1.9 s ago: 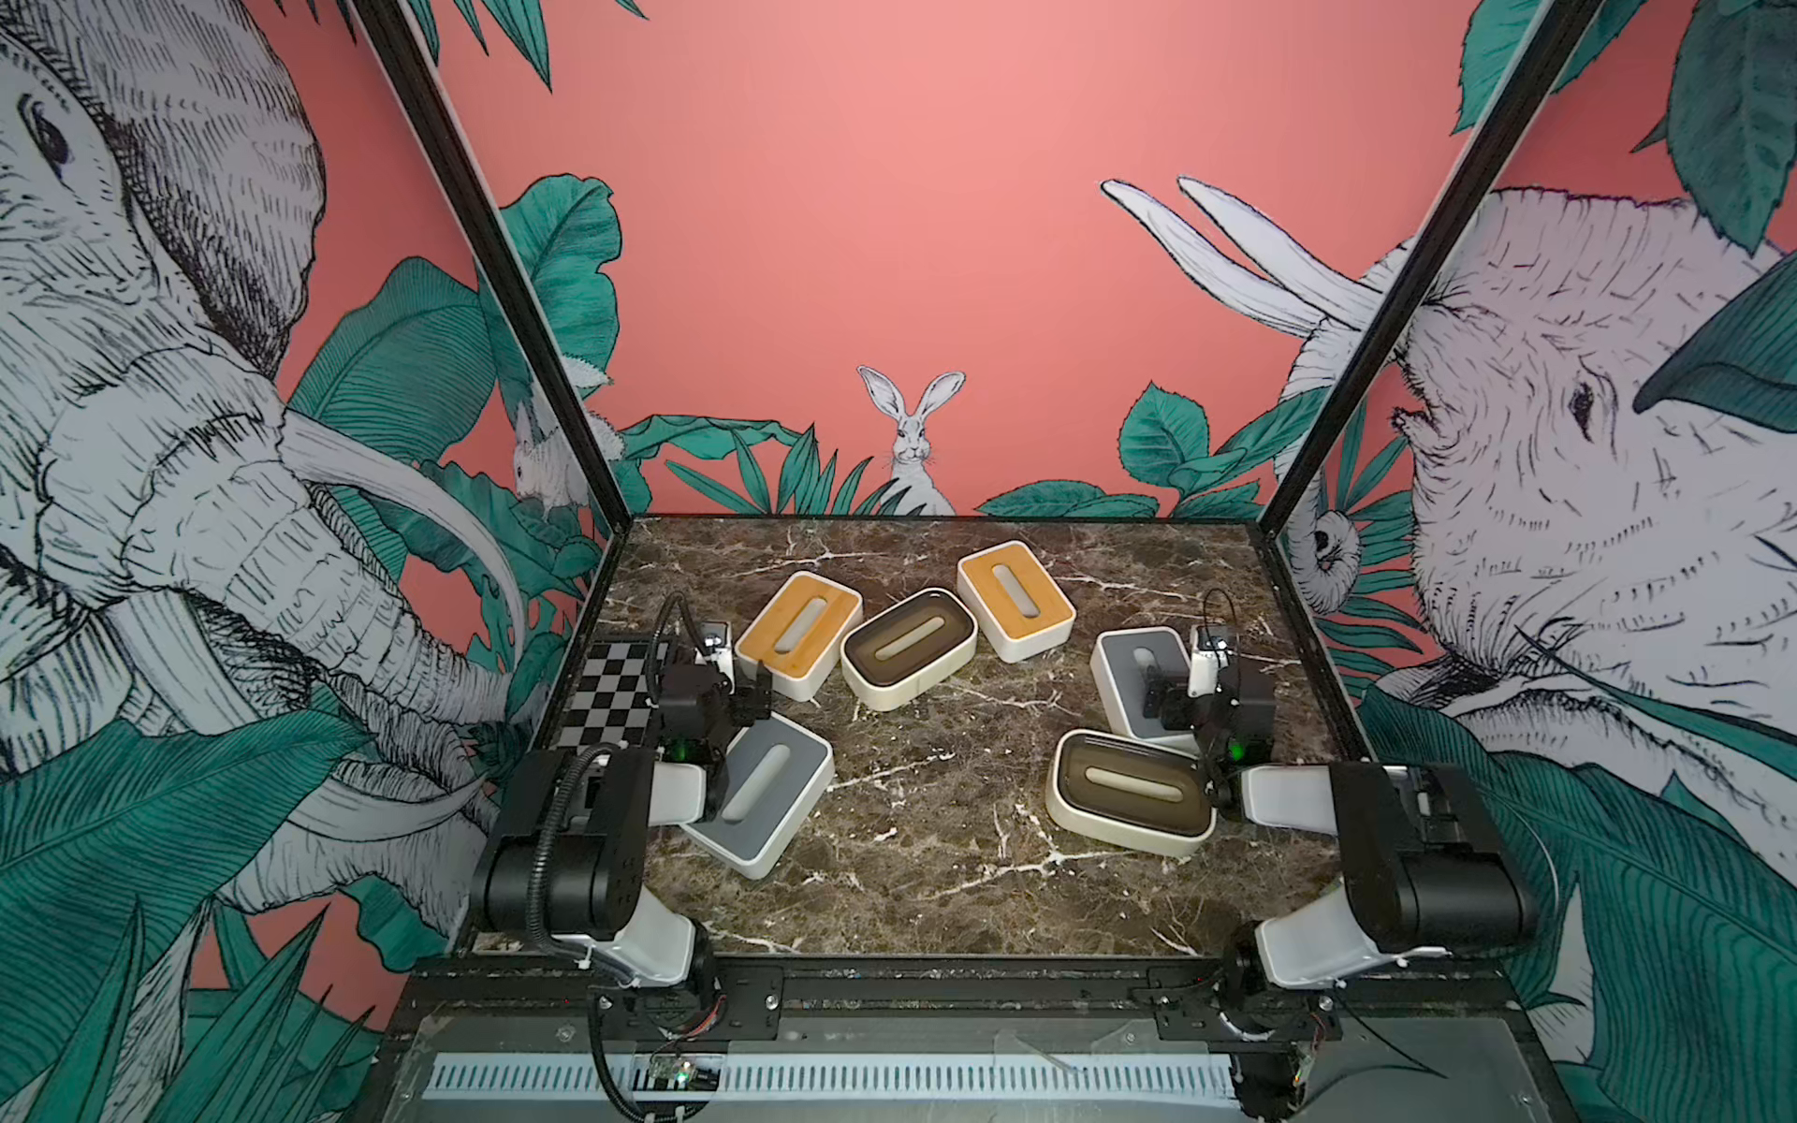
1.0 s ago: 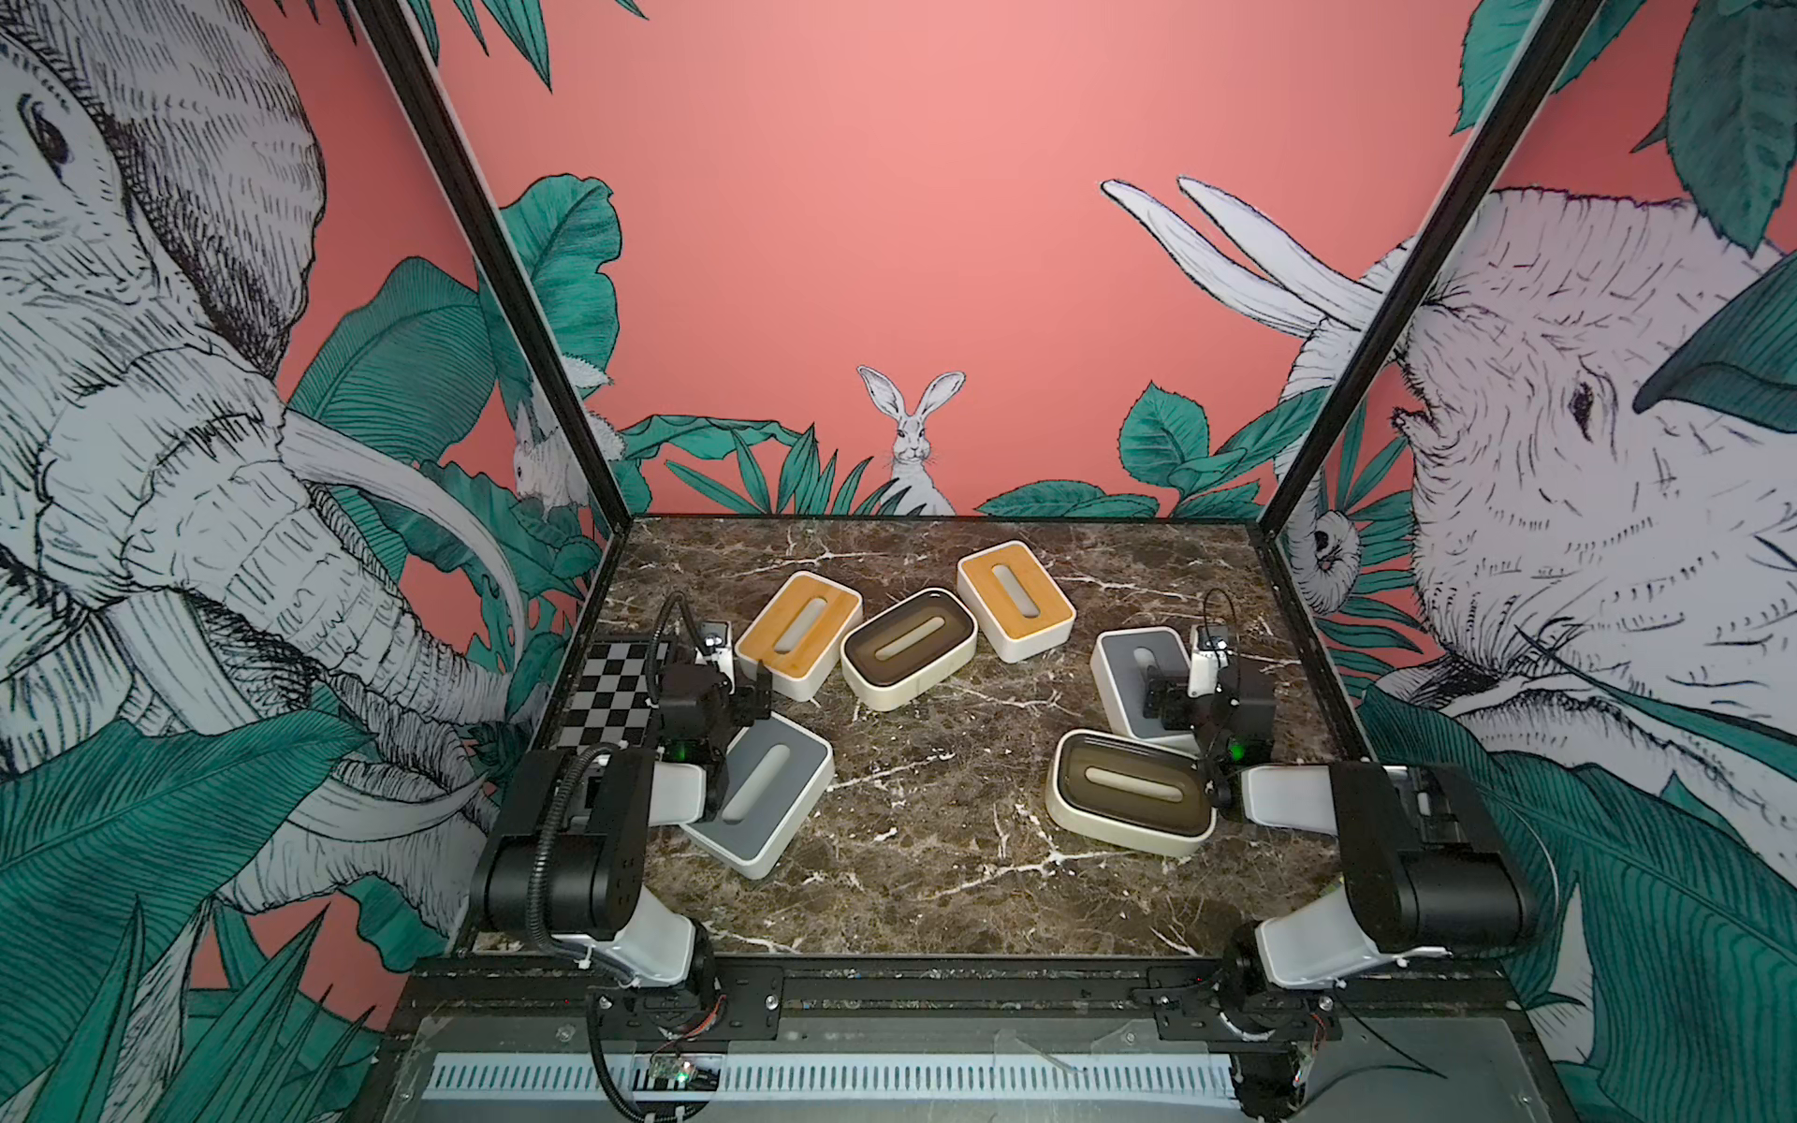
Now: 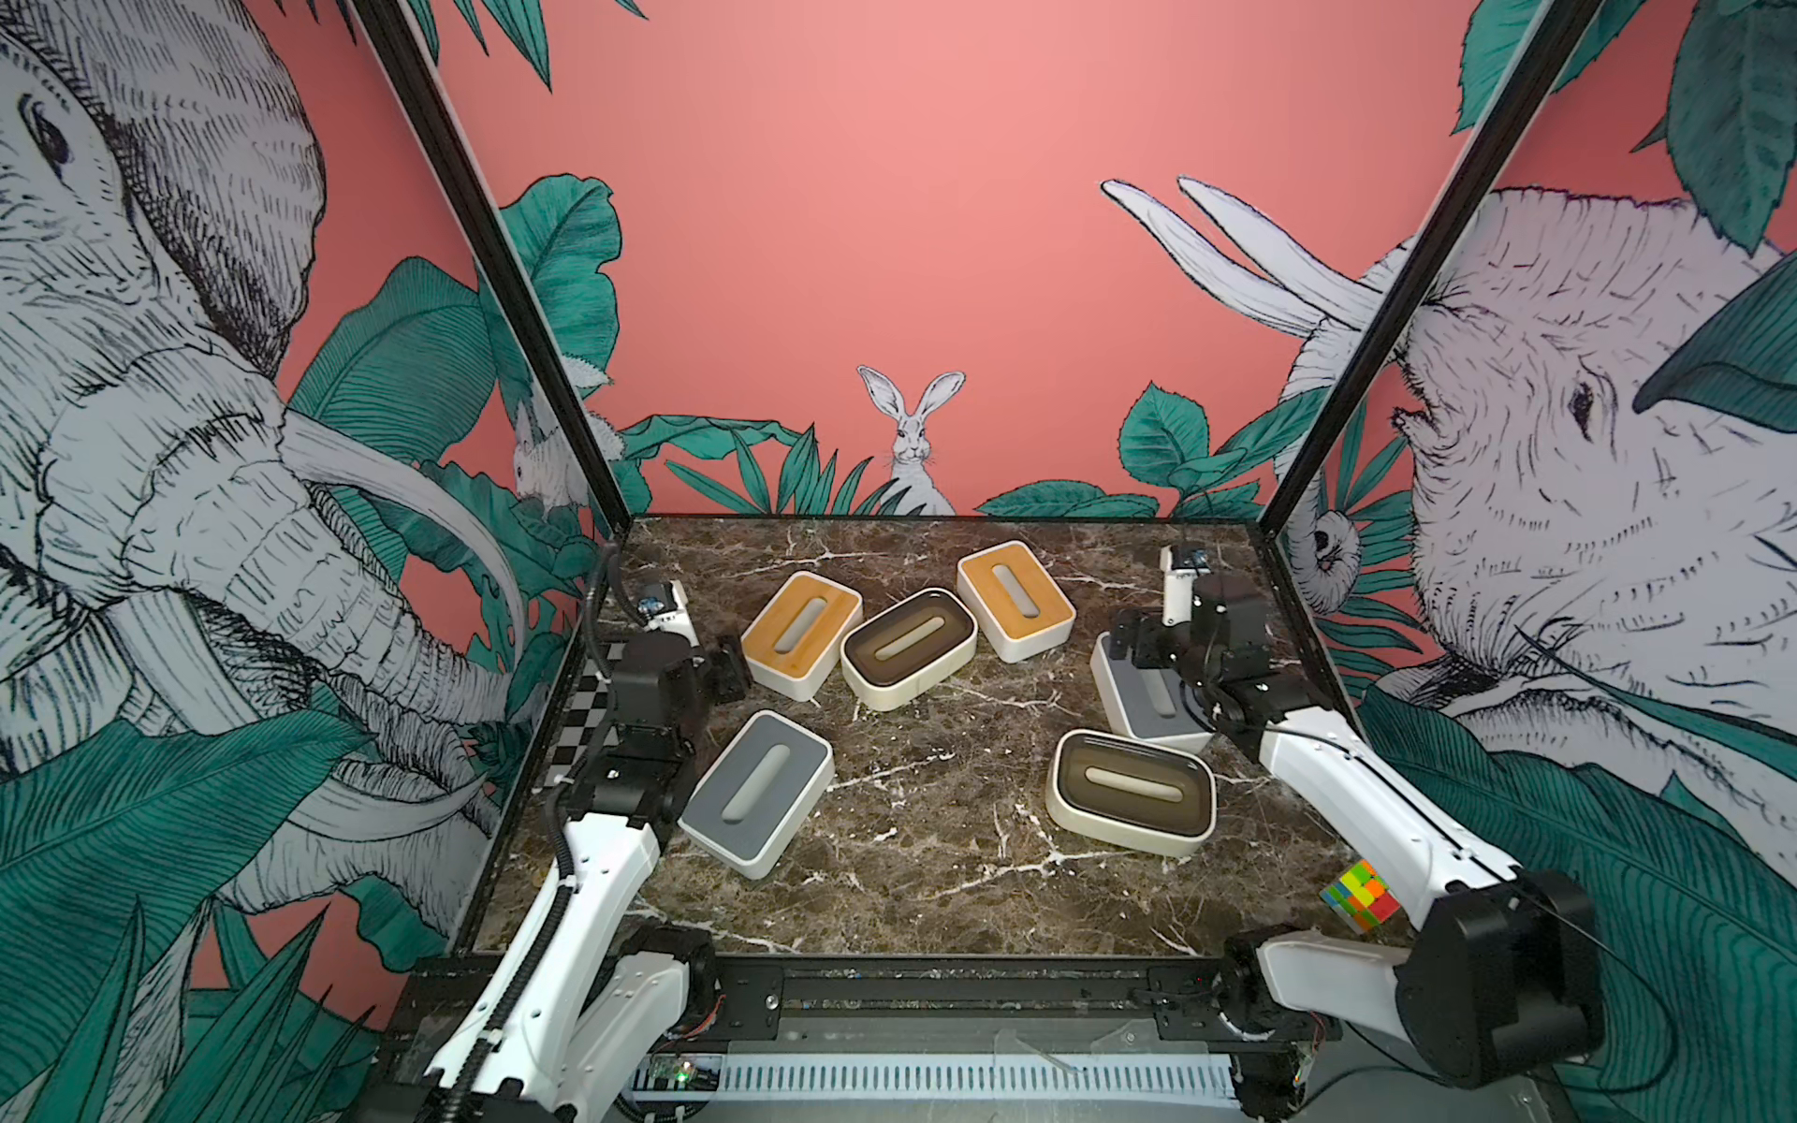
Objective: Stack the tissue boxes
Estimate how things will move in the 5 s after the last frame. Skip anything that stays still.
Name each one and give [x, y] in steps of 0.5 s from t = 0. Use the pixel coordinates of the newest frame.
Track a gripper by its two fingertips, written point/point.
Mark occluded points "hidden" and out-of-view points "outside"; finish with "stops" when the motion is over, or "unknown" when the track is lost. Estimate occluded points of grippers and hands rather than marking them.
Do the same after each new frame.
grey-lidded white tissue box: [758, 792] [758, 792] [758, 792] [758, 792] [766, 787] [806, 746] stops
robot's left gripper: [688, 641]/[736, 630] [693, 760]/[731, 740] [691, 844]/[727, 816] [698, 843]/[732, 814] [701, 852]/[733, 822] [718, 818]/[721, 815] [715, 827]/[720, 824] [729, 773]/[766, 755] [741, 753]/[774, 735] [742, 755]/[774, 737] [742, 769]/[772, 753]
robot's right gripper: [1112, 607]/[1177, 608] [966, 675]/[1017, 659] [886, 741]/[930, 708] [879, 748]/[923, 715] [874, 744]/[918, 711] [872, 739]/[916, 707] [902, 712]/[948, 690] [906, 709]/[955, 686] [913, 720]/[961, 699] stops

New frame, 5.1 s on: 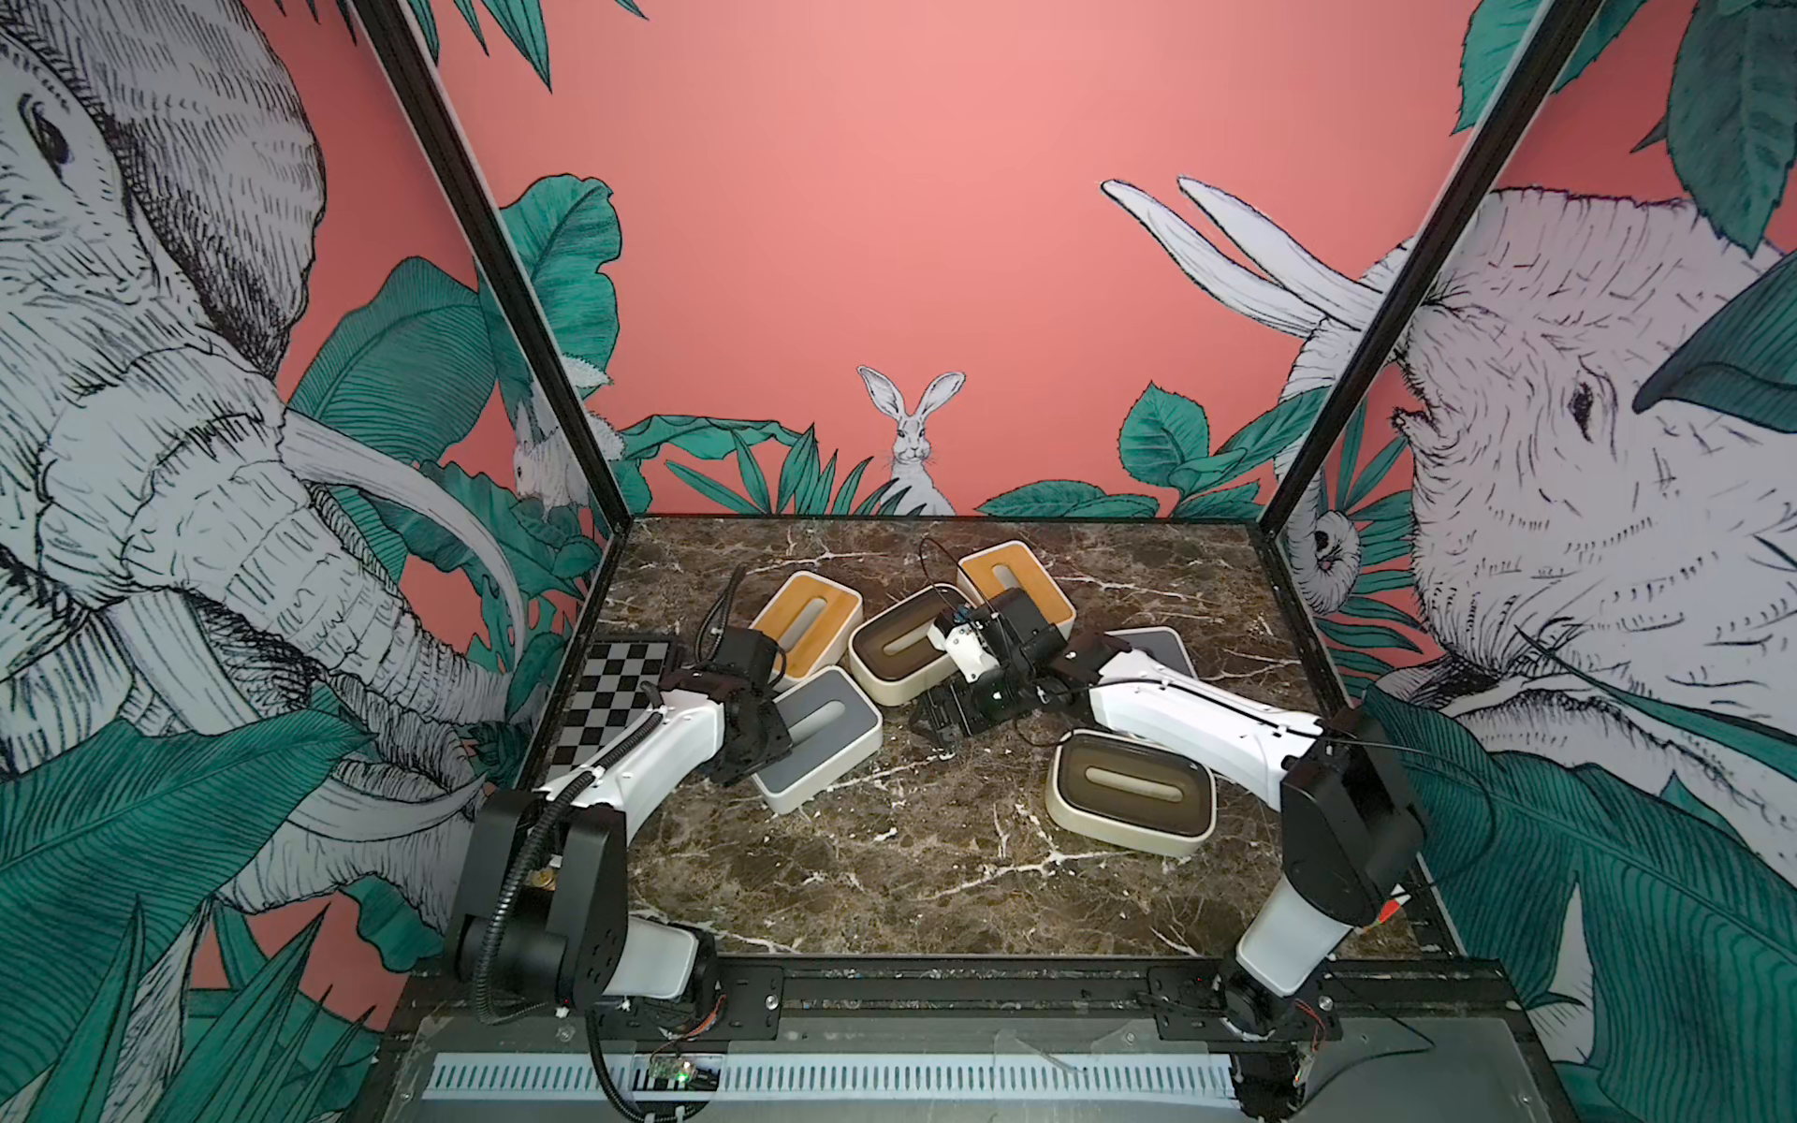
grey-lidded white tissue box: [812, 738] [814, 738] [828, 752] [875, 763] [930, 759] [944, 758] stops
robot's left gripper: [743, 768]/[772, 753] [745, 768]/[771, 753] [759, 767]/[783, 757] [812, 764]/[834, 760] [870, 752]/[891, 750] [882, 748]/[888, 748] [876, 750]/[887, 749] [868, 730]/[880, 729] [830, 631]/[855, 631] [828, 644]/[856, 645] [802, 629]/[828, 644]
robot's right gripper: [911, 722]/[959, 702] [912, 724]/[960, 704] [899, 698]/[948, 682] [936, 732]/[990, 718] [977, 742]/[1033, 736] [983, 735]/[1038, 732] [979, 721]/[1033, 718] [982, 718]/[1021, 717] [965, 663]/[1011, 659] [953, 672]/[998, 667] [950, 673]/[994, 668]

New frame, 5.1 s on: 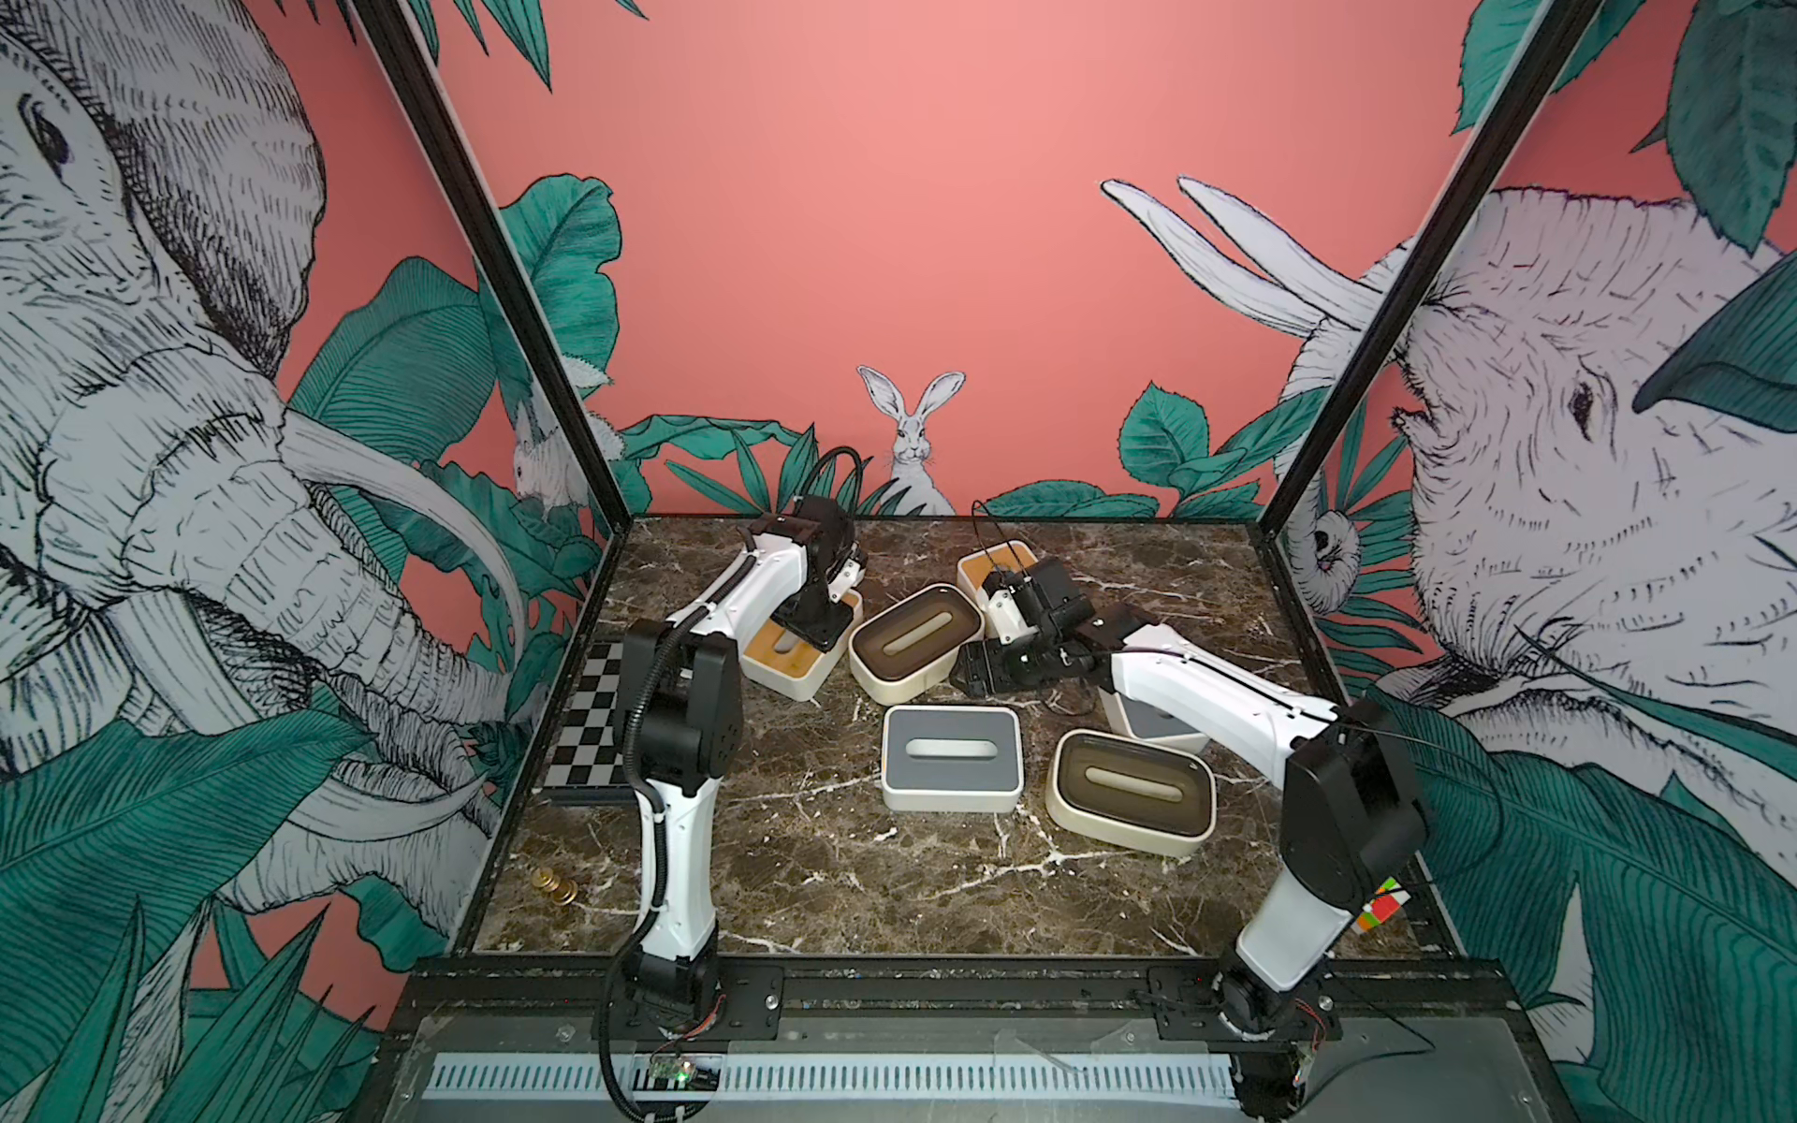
orange-lidded white tissue box: [797, 634] [797, 634] [797, 634] [797, 634] [793, 636] [787, 639] [855, 653] [933, 728] [951, 732] stops
robot's left gripper: [803, 629]/[830, 647] [798, 627]/[827, 647] [806, 631]/[836, 648] [807, 637]/[832, 650] [799, 640]/[824, 654] [780, 632]/[807, 646] [854, 645]/[874, 672] [926, 727]/[928, 765] [944, 734]/[945, 769] stops
robot's right gripper: [951, 675]/[995, 670] [949, 677]/[993, 673] [949, 685]/[995, 682] [948, 686]/[994, 682] [948, 688]/[994, 684] [949, 691]/[995, 689] [993, 692]/[1039, 693] [1047, 726]/[1096, 735] [1086, 736]/[1137, 754] stops

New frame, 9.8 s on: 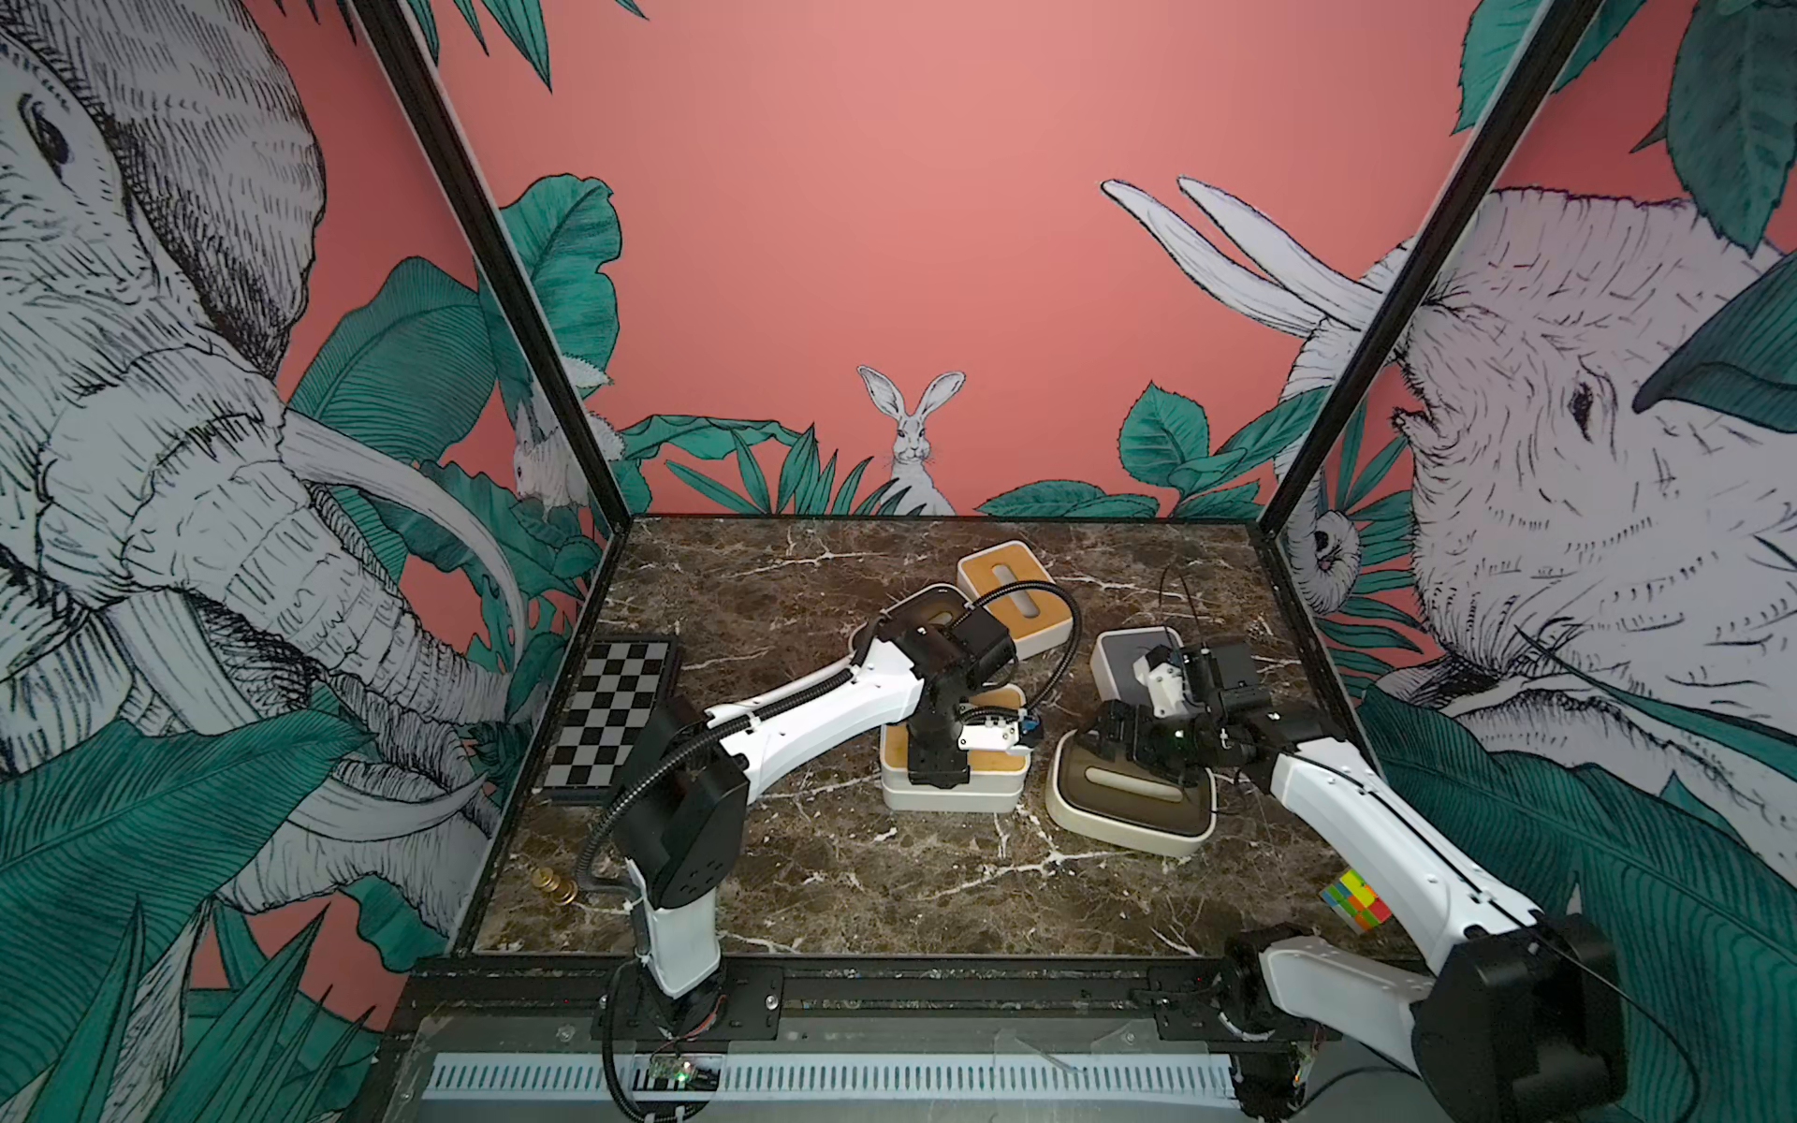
robot's left gripper: [947, 742]/[947, 788] [946, 740]/[945, 790] [947, 733]/[947, 795] [950, 726]/[949, 791] [961, 693]/[965, 765] [922, 614]/[967, 676] [936, 605]/[998, 627] [942, 611]/[1004, 623] [938, 613]/[1001, 622] [939, 610]/[1002, 619] [944, 596]/[1008, 603]
robot's right gripper: [1078, 733]/[1127, 752] [1077, 733]/[1127, 752] [1077, 732]/[1127, 751] [1077, 732]/[1127, 751] [1080, 724]/[1131, 742] [1103, 651]/[1164, 661] [1124, 650]/[1189, 649] [1117, 661]/[1173, 654] [1109, 674]/[1154, 669] [1107, 680]/[1145, 676] [1107, 687]/[1139, 684]

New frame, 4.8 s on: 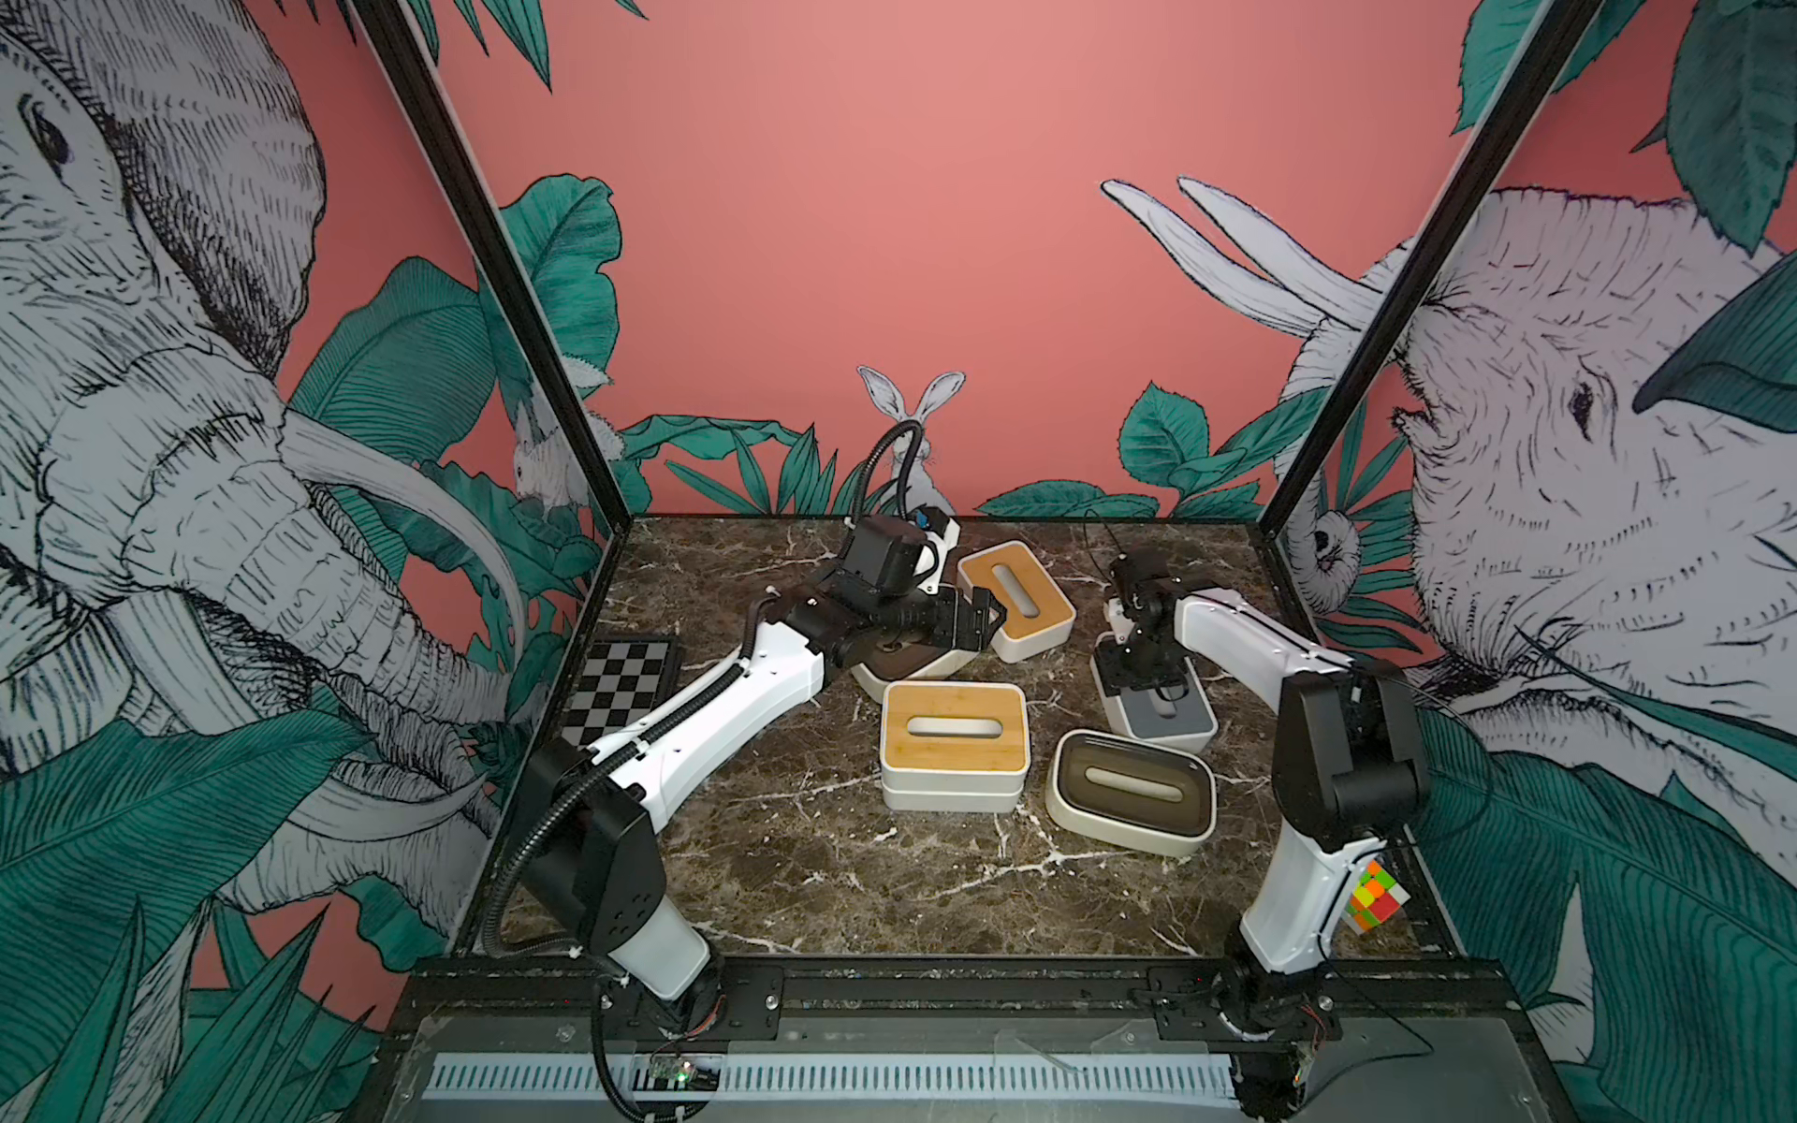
grey-lidded white tissue box: [1154, 691] [1157, 681] [1160, 671] [1146, 636] [1101, 632] [1049, 636] [1002, 652] [980, 674] [973, 688] [966, 697] [960, 705]
robot's left gripper: [942, 607]/[1005, 615] [939, 596]/[1004, 603] [924, 576]/[992, 587] [887, 609]/[944, 591] [872, 621]/[921, 597] [851, 650]/[898, 622] [824, 667]/[871, 637] [831, 691]/[873, 661] [830, 712]/[872, 682] [822, 725]/[863, 692] [820, 729]/[862, 696]
robot's right gripper: [1104, 680]/[1142, 677] [1107, 688]/[1135, 685] [1117, 664]/[1145, 658] [1115, 637]/[1141, 625] [1063, 665]/[1081, 641] [1027, 669]/[1038, 639] [994, 695]/[1000, 662] [968, 725]/[971, 691] [962, 740]/[963, 706] stops

